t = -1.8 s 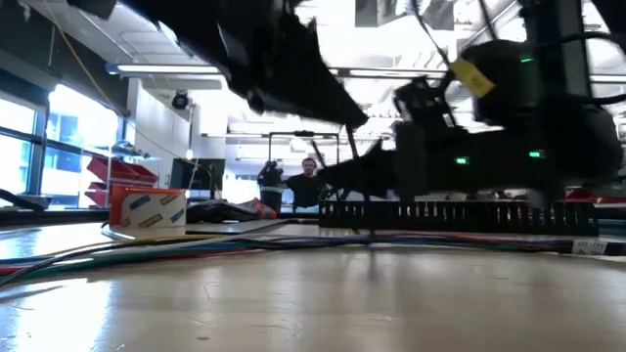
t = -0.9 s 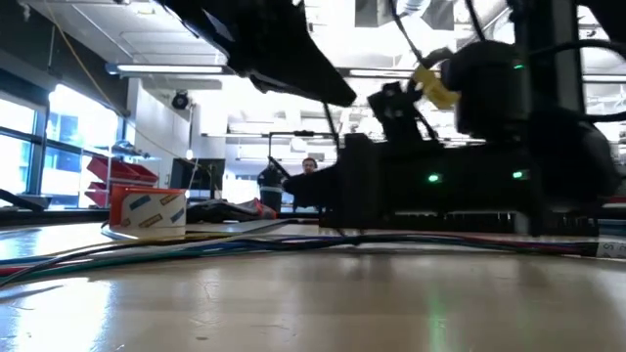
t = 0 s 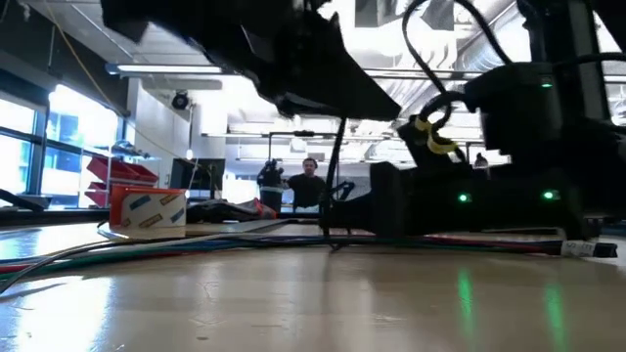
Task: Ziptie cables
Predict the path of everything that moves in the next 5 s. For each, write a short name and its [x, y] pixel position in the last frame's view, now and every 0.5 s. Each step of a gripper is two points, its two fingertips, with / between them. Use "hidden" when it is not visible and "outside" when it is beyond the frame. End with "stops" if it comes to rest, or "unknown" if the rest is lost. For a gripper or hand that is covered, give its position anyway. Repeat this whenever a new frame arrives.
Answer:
black zip tie: [332, 206] [318, 219] [330, 225] [343, 231] [352, 239] [368, 244] [362, 242] [342, 236] [332, 233] [331, 231] [329, 226]
robot's left gripper: [400, 118]/[400, 118] [396, 142]/[396, 142] [379, 156]/[381, 144] [289, 88]/[274, 72] [272, 180]/[270, 178] [333, 205]/[337, 202] [350, 205]/[351, 204] [342, 202]/[342, 202] [341, 200]/[341, 200] [337, 196]/[337, 196] [338, 192]/[338, 192]
robot's right gripper: [335, 219]/[335, 219] [343, 223]/[343, 223] [332, 223]/[332, 223] [332, 226]/[332, 226] [330, 221]/[330, 221] [316, 170]/[316, 170] [320, 170]/[320, 170] [331, 175]/[331, 175] [334, 179]/[349, 185] [337, 96]/[340, 104] [331, 118]/[331, 118]

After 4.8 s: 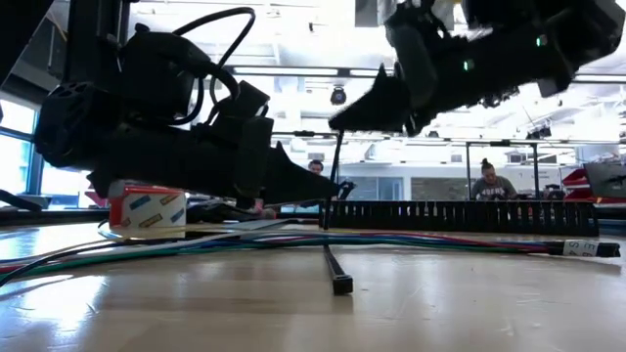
black zip tie: [329, 226] [329, 226] [328, 226] [326, 231] [323, 230] [321, 223] [350, 224] [400, 235] [430, 242] stops
robot's left gripper: [338, 192]/[338, 192] [337, 194]/[337, 194] [333, 196]/[333, 196] [324, 205]/[324, 205] [325, 206]/[325, 206] [327, 196]/[327, 196] [328, 177]/[328, 177] [344, 180]/[344, 180] [366, 187]/[366, 187] [369, 190]/[369, 190] [367, 196]/[367, 196]
robot's right gripper: [330, 130]/[330, 131] [330, 132]/[330, 132] [339, 100]/[339, 101] [429, 266]/[374, 230] [366, 290]/[332, 267] [324, 304]/[324, 304] [348, 227]/[348, 227] [361, 159]/[361, 159] [589, 233]/[537, 218] [547, 279]/[498, 252] [551, 320]/[506, 297]

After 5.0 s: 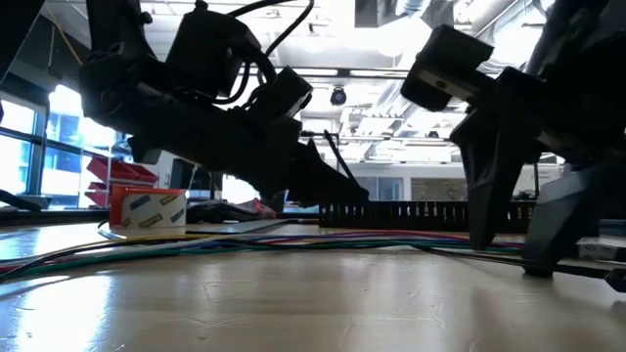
black zip tie: [433, 243] [413, 237] [424, 186] [456, 173] [463, 185] [467, 190] [472, 214] [478, 217] [473, 217] [465, 217] [458, 217]
robot's left gripper: [367, 196]/[367, 196] [368, 191]/[368, 191] [409, 137]/[409, 137] [446, 98]/[446, 98] [450, 123]/[450, 123] [456, 116]/[456, 116] [456, 109]/[458, 108] [438, 161]/[437, 158] [482, 172]/[491, 172] [476, 182]/[482, 184] [472, 195]/[478, 196]
robot's right gripper: [551, 320]/[506, 297] [455, 307]/[454, 307] [416, 215]/[416, 215] [456, 192]/[456, 192] [457, 192]/[457, 192] [461, 196]/[461, 196] [461, 196]/[461, 196] [500, 179]/[500, 179] [474, 151]/[474, 151] [480, 176]/[480, 176] [477, 178]/[477, 178]

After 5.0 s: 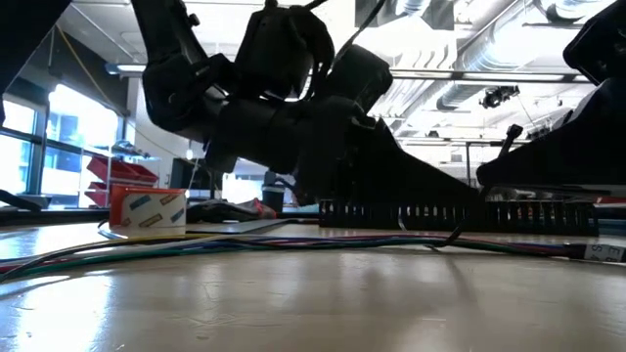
black zip tie: [458, 217] [451, 208] [444, 213] [430, 211] [426, 214] [429, 210] [420, 211] [408, 209] stops
robot's left gripper: [472, 195]/[478, 196] [472, 205]/[476, 206] [474, 207]/[474, 207] [479, 186]/[479, 186] [472, 186]/[472, 186] [478, 175]/[478, 175] [460, 160]/[460, 160] [435, 160]/[435, 160] [439, 153]/[439, 153] [438, 159]/[438, 159] [437, 166]/[437, 166]
robot's right gripper: [477, 178]/[477, 178] [459, 165]/[459, 165] [479, 190]/[473, 195] [539, 116]/[520, 128] [486, 112]/[486, 112] [458, 81]/[458, 81] [420, 119]/[420, 119] [399, 147]/[399, 148] [386, 196]/[396, 201] [381, 232]/[396, 236] [395, 229]/[400, 235]

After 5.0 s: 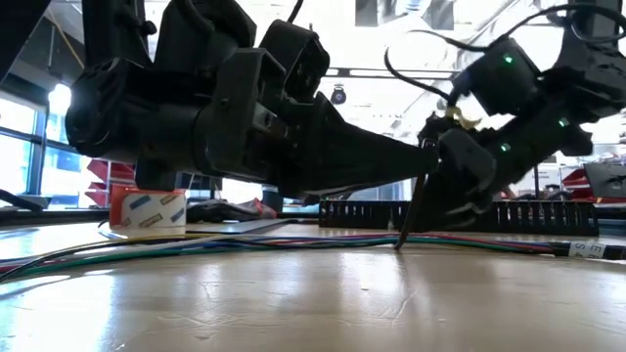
black zip tie: [410, 209] [409, 210] [408, 211] [408, 212] [411, 213] [411, 213] [411, 213] [416, 207] [429, 187] [435, 178] [433, 166]
robot's left gripper: [437, 166]/[437, 166] [437, 166]/[437, 166] [437, 166]/[437, 166] [437, 166]/[437, 166] [437, 166]/[437, 166] [437, 167]/[437, 167] [437, 166]/[437, 166] [436, 167]/[436, 167] [423, 119]/[423, 119] [426, 99]/[426, 99] [436, 85]/[436, 85]
robot's right gripper: [395, 229]/[400, 235] [383, 225]/[393, 234] [381, 224]/[387, 232] [378, 236]/[379, 236] [372, 238]/[372, 238] [363, 224]/[371, 233] [363, 235]/[368, 242] [366, 237]/[366, 237] [384, 183]/[384, 183] [409, 177]/[409, 177] [414, 158]/[414, 158]

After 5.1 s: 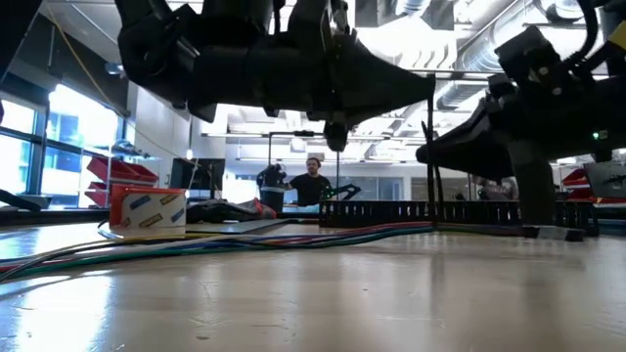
bundle of multicolored cables: [294, 241] [296, 241] [297, 241] [296, 240] [296, 240] [296, 240] [297, 240] [297, 240] [297, 240] [304, 242] [307, 242]
robot's left gripper: [434, 91]/[434, 91] [433, 99]/[433, 99] [433, 101]/[433, 101] [432, 102]/[432, 102] [432, 102]/[432, 102] [432, 102]/[432, 102] [432, 102]/[432, 102] [430, 107]/[430, 107] [428, 130]/[428, 130] [402, 197]/[404, 195] [425, 184]/[430, 185]
robot's right gripper: [419, 158]/[419, 158] [419, 152]/[419, 152] [411, 142]/[411, 142] [420, 142]/[420, 142] [418, 134]/[418, 134] [417, 127]/[417, 127] [425, 120]/[425, 120] [409, 114]/[409, 114] [414, 123]/[414, 123] [411, 126]/[411, 126] [406, 119]/[406, 119]

